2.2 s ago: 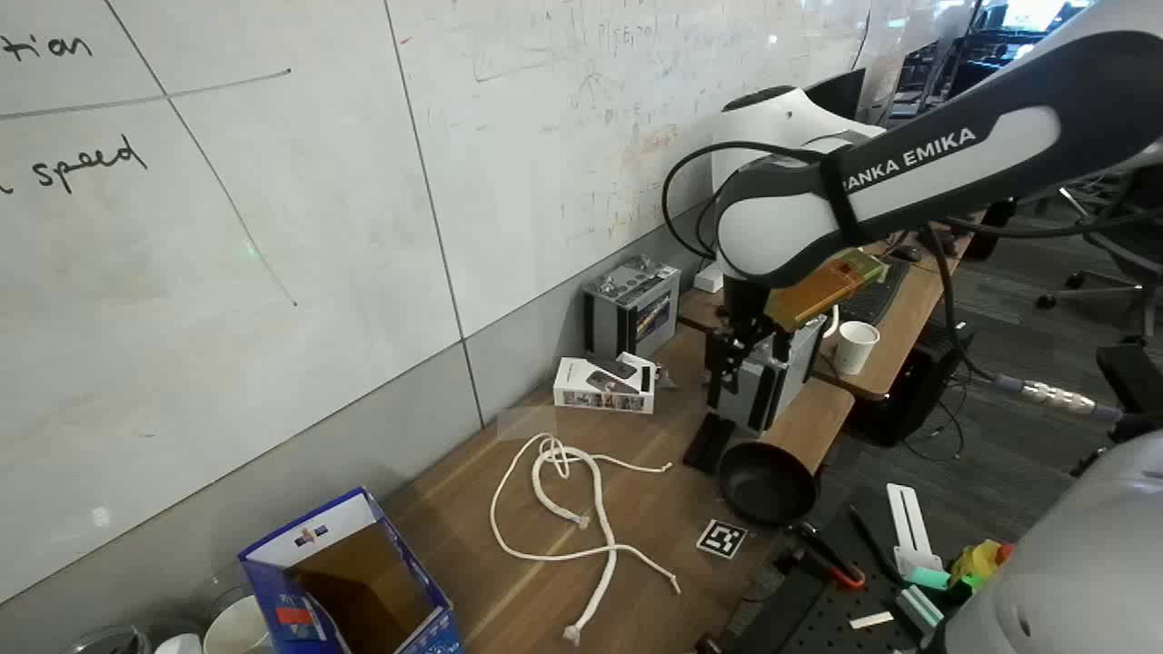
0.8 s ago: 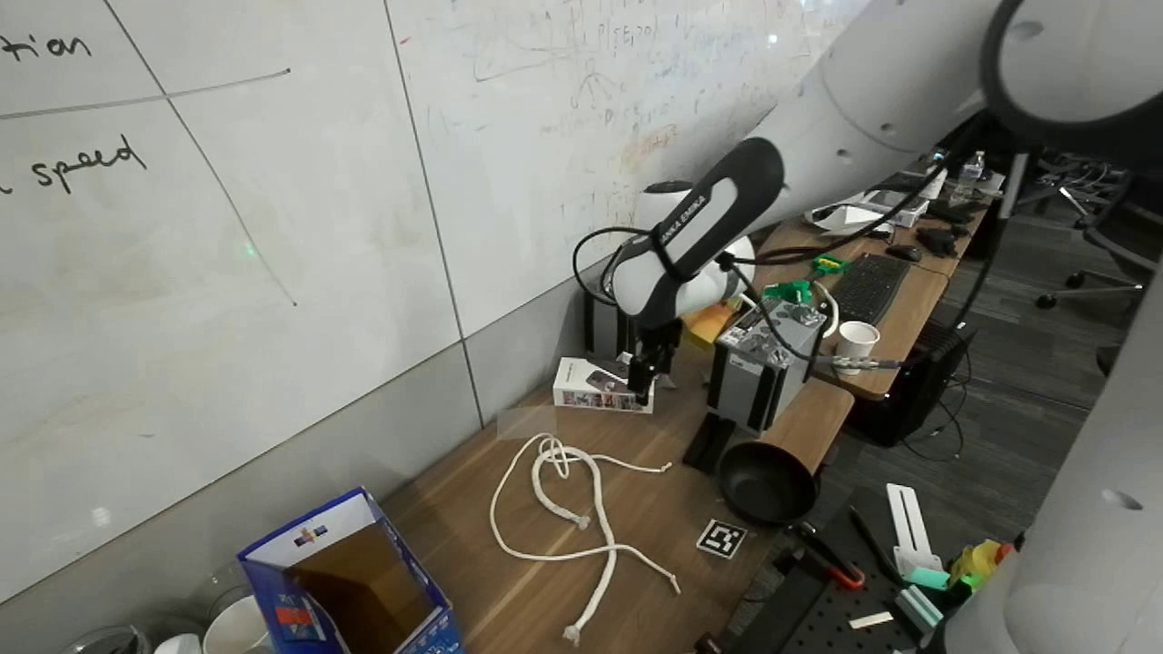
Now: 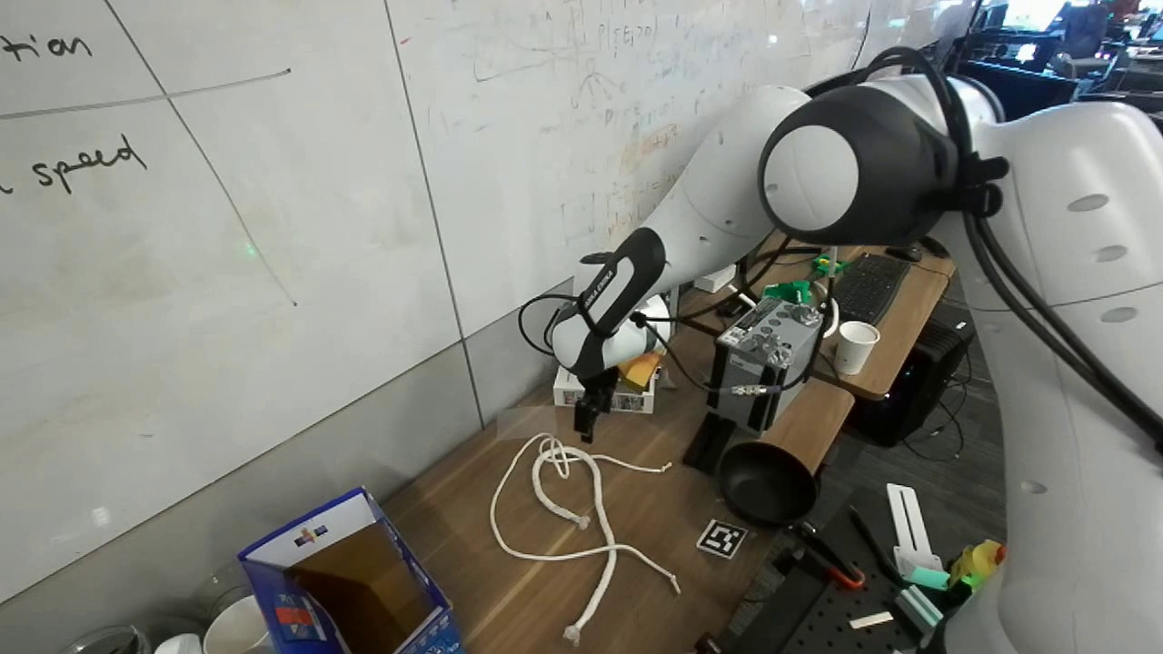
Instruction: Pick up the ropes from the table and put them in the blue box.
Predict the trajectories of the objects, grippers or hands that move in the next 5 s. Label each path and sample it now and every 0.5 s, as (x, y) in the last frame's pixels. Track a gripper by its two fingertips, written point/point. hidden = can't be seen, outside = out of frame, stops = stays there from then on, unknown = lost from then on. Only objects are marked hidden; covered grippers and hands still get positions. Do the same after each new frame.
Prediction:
thick white rope: (576, 527) (576, 527) (576, 527) (576, 527) (576, 527) (575, 527) (575, 527) (567, 536) (553, 549) (508, 534) (428, 494)
thin white rope: (574, 505) (574, 505) (574, 505) (574, 505) (574, 505) (574, 505) (574, 505) (570, 516) (560, 537) (535, 553) (495, 537)
gripper: (607, 411)/(591, 439) (590, 436)/(569, 464) (576, 442)/(554, 472) (579, 433)/(558, 462) (579, 438)/(558, 468) (578, 440)/(556, 470) (569, 445)/(558, 460) (565, 457)/(562, 461) (540, 490)/(537, 494) (494, 475)/(492, 478) (425, 413)/(421, 416)

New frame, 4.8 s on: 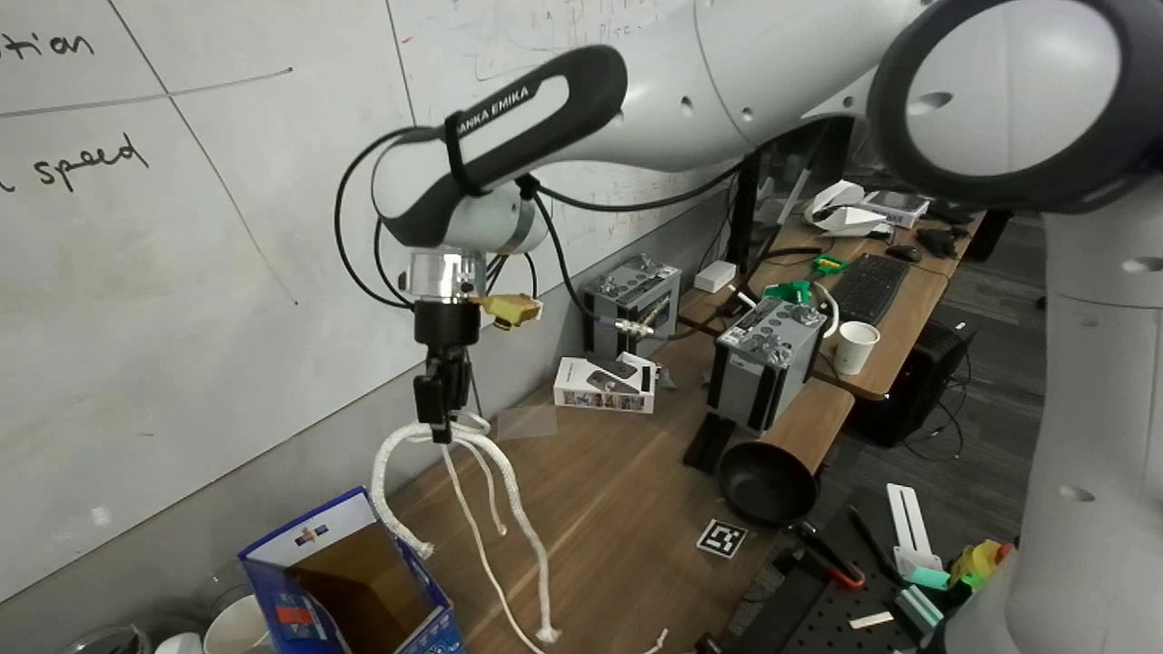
thick white rope: (465, 503) (373, 479) (254, 454) (288, 406) (314, 439) (314, 493) (314, 535) (324, 554) (337, 556) (346, 617) (358, 611)
thin white rope: (514, 554) (466, 511) (363, 486) (376, 473) (383, 485) (383, 514) (386, 535) (391, 541) (397, 546) (400, 578) (403, 578)
gripper: (452, 442)/(449, 445) (363, 376)/(355, 379) (240, 350)/(225, 354) (284, 305)/(273, 308) (306, 343)/(296, 347) (310, 422)/(300, 427) (314, 483)/(305, 489) (327, 503)/(318, 509) (337, 496)/(329, 502) (345, 488)/(316, 506) (377, 444)/(321, 478)

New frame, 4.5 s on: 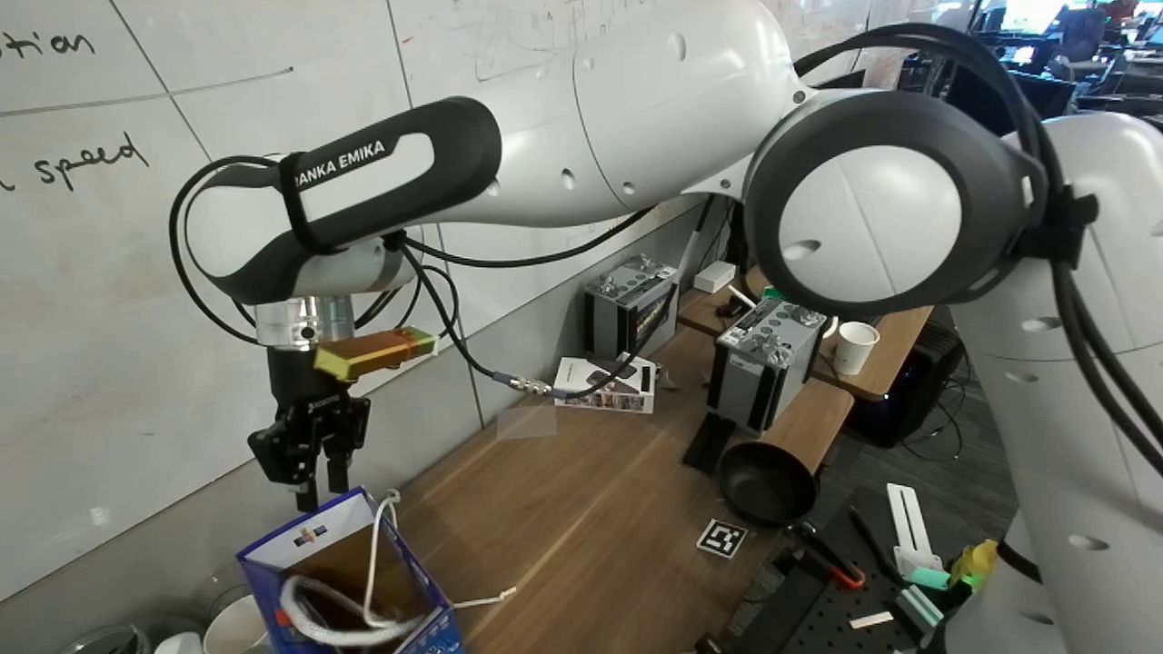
thick white rope: (345, 618) (357, 612) (369, 606) (371, 605) (371, 605) (371, 605) (370, 605) (368, 607) (362, 609) stops
gripper: (344, 489)/(317, 506) (374, 449)/(318, 482) (441, 418)/(389, 442) (503, 451)/(467, 482) (534, 489)/(524, 532) (512, 527)/(516, 580) (511, 542)/(522, 599) (503, 555)/(512, 611) (505, 562)/(511, 616) stops

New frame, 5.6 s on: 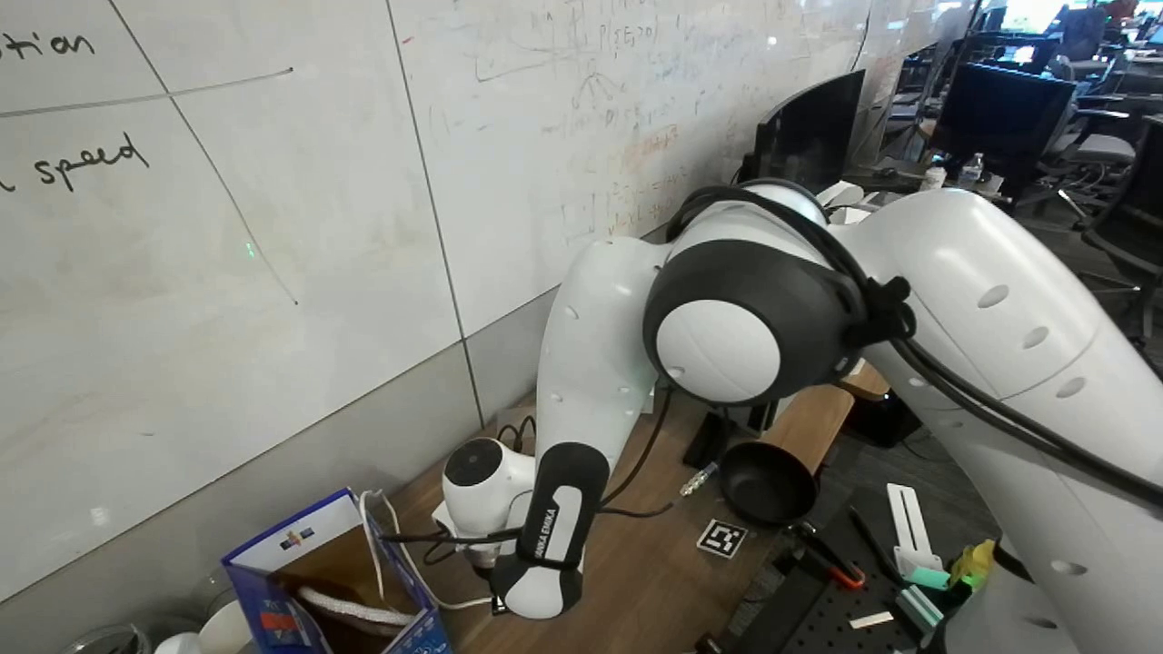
thin white rope: (394, 580) (394, 577) (390, 561) (387, 541) (372, 522) (342, 507) (311, 489) (288, 502) (273, 540) (314, 543) (338, 563)
gripper: (507, 584)/(508, 602) (506, 583)/(506, 589) (479, 521)/(479, 527) (450, 424)/(448, 430) (359, 365)/(354, 374) (244, 312)/(236, 322) (150, 274)/(137, 285) (47, 320)/(26, 333) (31, 421)/(10, 433) (171, 445)/(158, 454) (194, 489)/(182, 497)

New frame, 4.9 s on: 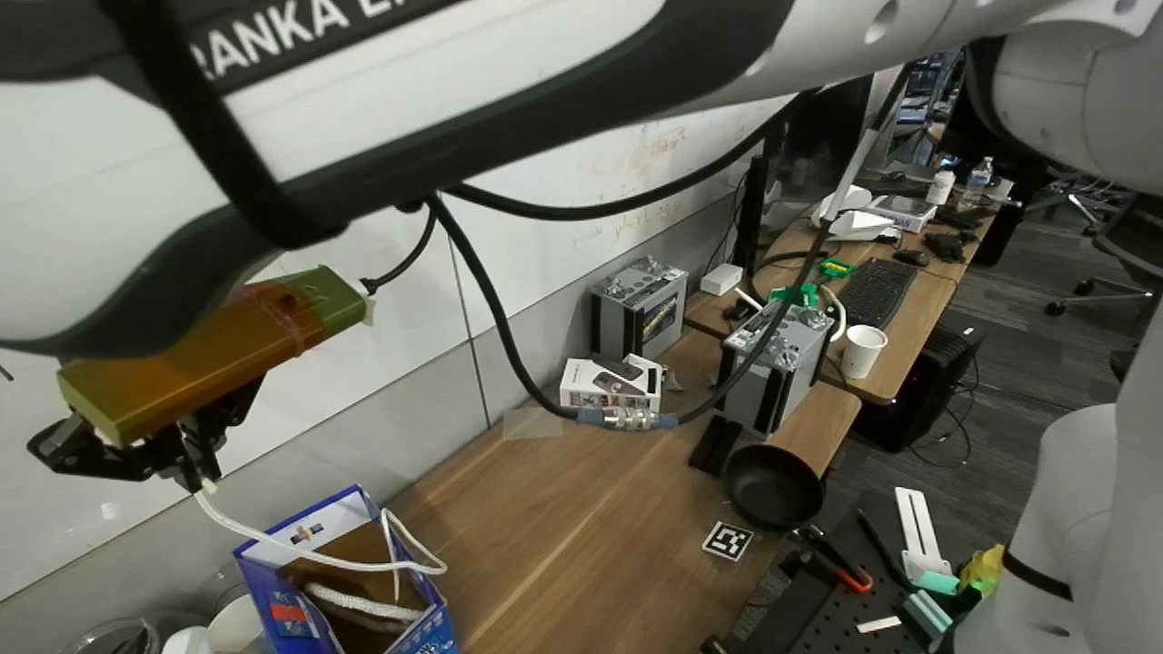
thin white rope: (334, 556) (348, 583) (362, 587) (377, 588) (383, 587) (386, 587) stops
gripper: (198, 473)/(186, 481) (180, 590)/(168, 600) outside outside outside outside (376, 601)/(342, 644) (426, 488)/(378, 538) (530, 468)/(494, 511) (572, 510)/(537, 551) (562, 552)/(516, 580)

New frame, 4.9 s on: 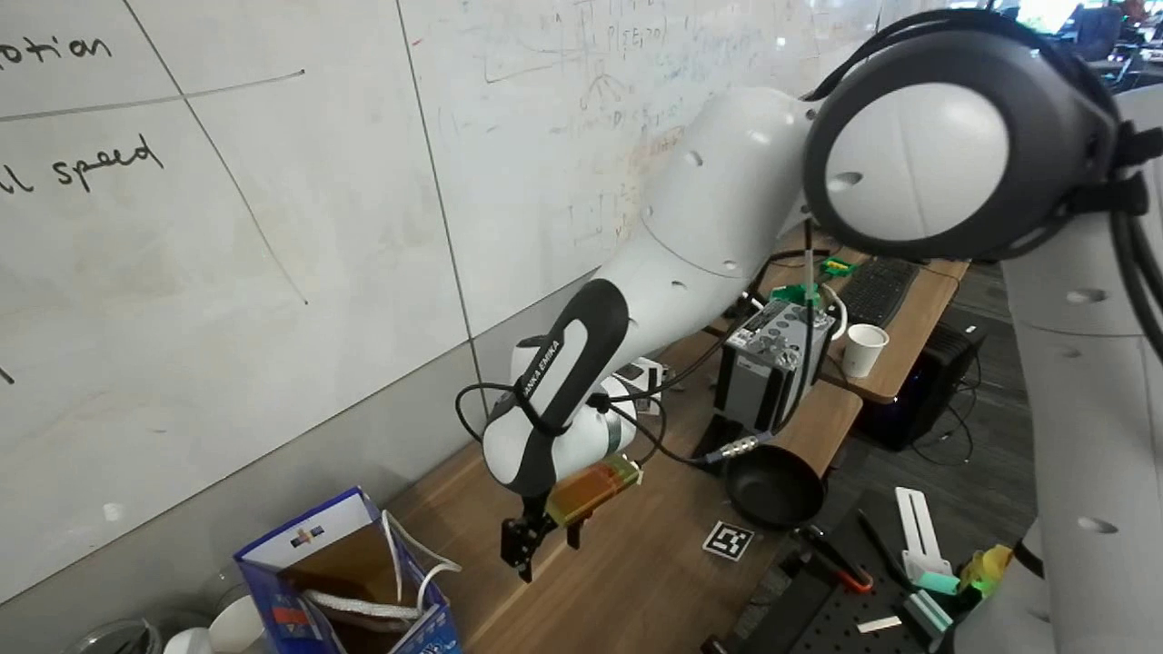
gripper: (568, 544)/(525, 576) (537, 560)/(487, 576) (513, 567)/(461, 570) (492, 610)/(435, 608) (464, 587)/(407, 575) (431, 551)/(374, 529) (410, 569)/(347, 546) (368, 636)/(289, 629) (421, 573)/(353, 592) (431, 527)/(373, 554) (432, 515)/(382, 543)

